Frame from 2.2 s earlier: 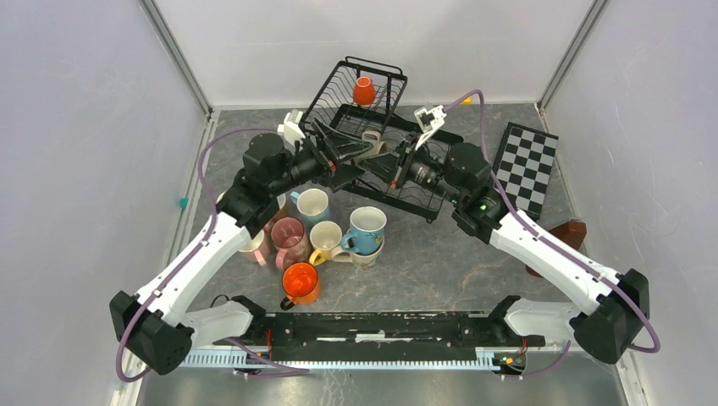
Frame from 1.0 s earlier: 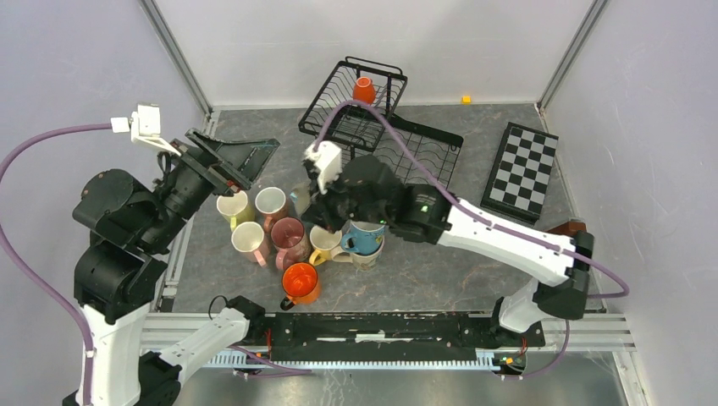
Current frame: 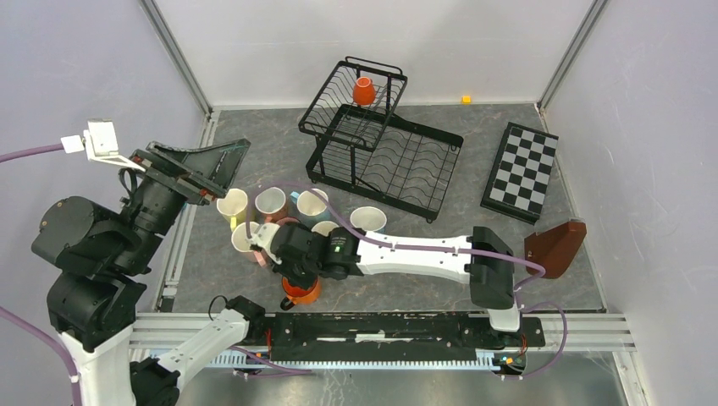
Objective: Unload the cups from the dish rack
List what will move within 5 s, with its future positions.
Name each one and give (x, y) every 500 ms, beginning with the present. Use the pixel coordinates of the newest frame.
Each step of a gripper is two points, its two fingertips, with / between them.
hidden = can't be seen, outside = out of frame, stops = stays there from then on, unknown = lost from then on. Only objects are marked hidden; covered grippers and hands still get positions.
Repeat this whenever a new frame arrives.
robot's left gripper: (227, 143)/(248, 136) (230, 144)/(253, 137) (235, 146)/(257, 138) (238, 147)/(261, 139) (240, 143)/(263, 136) (252, 132)/(275, 126) (255, 109)/(277, 101) (307, 79)/(336, 66) (328, 61)/(362, 51) (343, 69)/(375, 62) (350, 78)/(381, 73)
robot's right gripper: (293, 280)/(293, 279) (299, 286)/(299, 286) (298, 288)/(299, 285) (296, 292)/(299, 284) (294, 290)/(300, 278) (292, 273)/(302, 253) (329, 218)/(355, 191) (389, 186)/(422, 171) (398, 197)/(431, 183) (402, 204)/(435, 190) (401, 208)/(434, 195)

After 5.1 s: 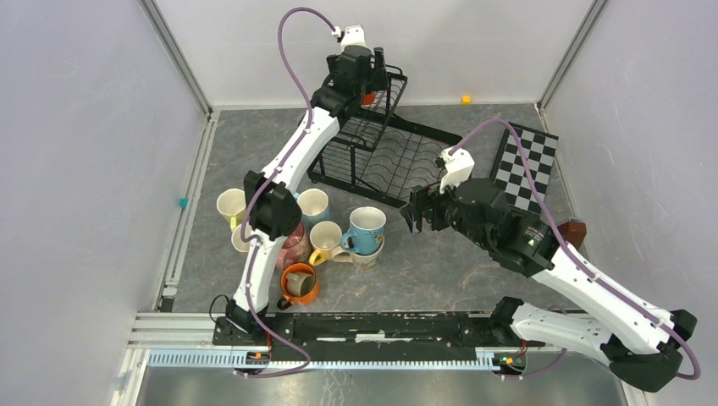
small orange cup: (363, 91) (363, 91) (363, 91) (363, 91) (363, 91) (362, 82) (361, 82) (362, 91) (369, 101) (373, 105) (373, 105)
robot's left gripper: (351, 79)/(381, 74) (351, 84)/(376, 80) (351, 88)/(375, 84) (352, 90)/(374, 87) (355, 89)/(376, 87) (350, 74)/(372, 72) (348, 70)/(371, 66) (350, 85)/(369, 75) (365, 104)/(379, 90) (369, 109)/(380, 93) (370, 112)/(379, 95)
robot's right gripper: (401, 208)/(433, 195) (400, 211)/(431, 197) (398, 212)/(429, 198) (397, 213)/(428, 199) (396, 212)/(428, 198) (394, 211)/(425, 198) (387, 189)/(417, 176) (389, 134)/(409, 127) (377, 120)/(389, 117) (373, 109)/(381, 108) (372, 107)/(375, 107)

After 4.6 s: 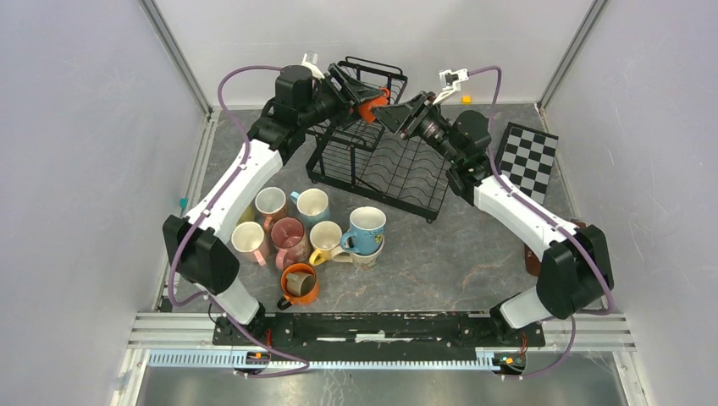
small orange cup: (374, 105) (372, 105) (374, 104) (378, 105) (371, 118) (336, 151) (311, 184) (304, 204) hidden hidden hidden
robot's left gripper: (369, 110)/(380, 93) (370, 110)/(379, 93) (369, 111)/(381, 87) (352, 111)/(370, 90) (301, 108)/(323, 93) (266, 127)/(289, 118) (246, 130)/(270, 125) (236, 133)/(261, 127) (236, 135)/(261, 129) (239, 136)/(264, 130) (241, 137)/(267, 131)
robot's right gripper: (373, 108)/(380, 107) (372, 106)/(374, 106) (373, 105)/(373, 105) (379, 109)/(379, 109) (370, 118)/(370, 118) (331, 160)/(331, 160) (302, 192)/(302, 192) (308, 214)/(308, 214) (312, 225)/(312, 225) (320, 234)/(320, 234) (323, 238)/(323, 238)

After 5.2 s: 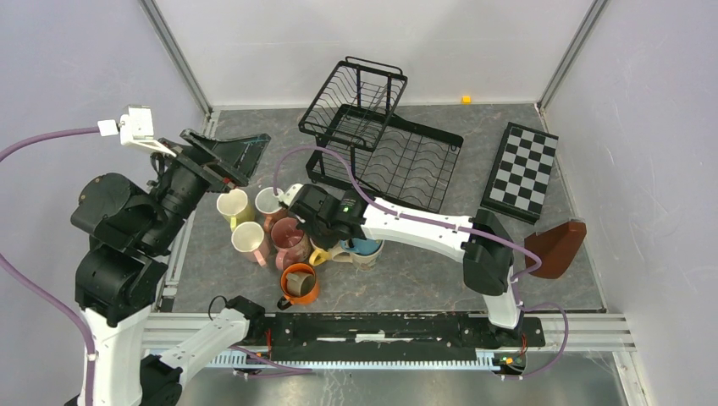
robot's left gripper: (243, 138)/(269, 132) (244, 139)/(270, 132) (246, 139)/(271, 133) (246, 139)/(272, 133) (248, 139)/(273, 132) (248, 139)/(274, 133) (248, 139)/(274, 132) (250, 139)/(276, 134) (259, 145)/(285, 139) (279, 173)/(308, 169) (281, 181)/(310, 178)
robot's right gripper: (324, 239)/(324, 239) (322, 240)/(323, 239) (321, 243)/(323, 240) (320, 244)/(324, 239) (320, 244)/(325, 237) (319, 244)/(326, 236) (318, 244)/(325, 236) (307, 233)/(319, 219) (330, 197)/(360, 171) (397, 188)/(432, 171) (406, 189)/(442, 174)

